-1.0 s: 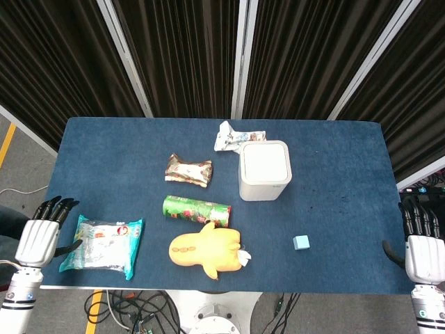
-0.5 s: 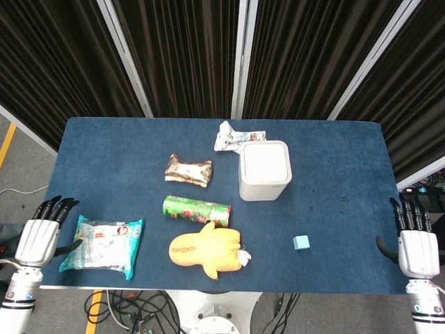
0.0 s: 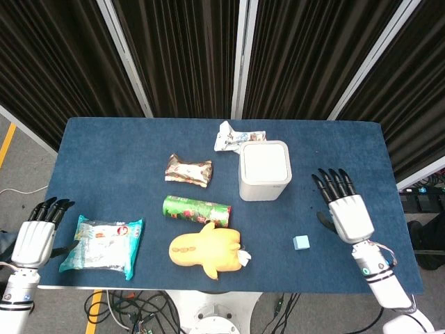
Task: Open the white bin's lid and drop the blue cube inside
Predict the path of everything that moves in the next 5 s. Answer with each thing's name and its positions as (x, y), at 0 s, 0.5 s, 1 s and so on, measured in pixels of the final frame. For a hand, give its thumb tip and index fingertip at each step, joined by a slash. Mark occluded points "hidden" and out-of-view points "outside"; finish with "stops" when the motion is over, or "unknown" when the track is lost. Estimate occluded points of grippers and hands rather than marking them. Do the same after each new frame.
light blue cube: (301, 242) (301, 242) (301, 242) (301, 242) (301, 242) (301, 242) (301, 242) (302, 239) (302, 205) (279, 180) (262, 172)
white bin lid: (265, 162) (265, 162) (265, 162) (266, 155) (266, 140) stops
right robot hand: (318, 213)/(312, 175) (271, 205)/(257, 174) (271, 205)/(257, 173) (283, 205)/(272, 172) (314, 232)/(308, 198) (319, 252)/(309, 217) (309, 251)/(300, 225) (305, 247)/(298, 227) (304, 213)/(301, 195) (289, 180)/(287, 150) (320, 208)/(322, 172)

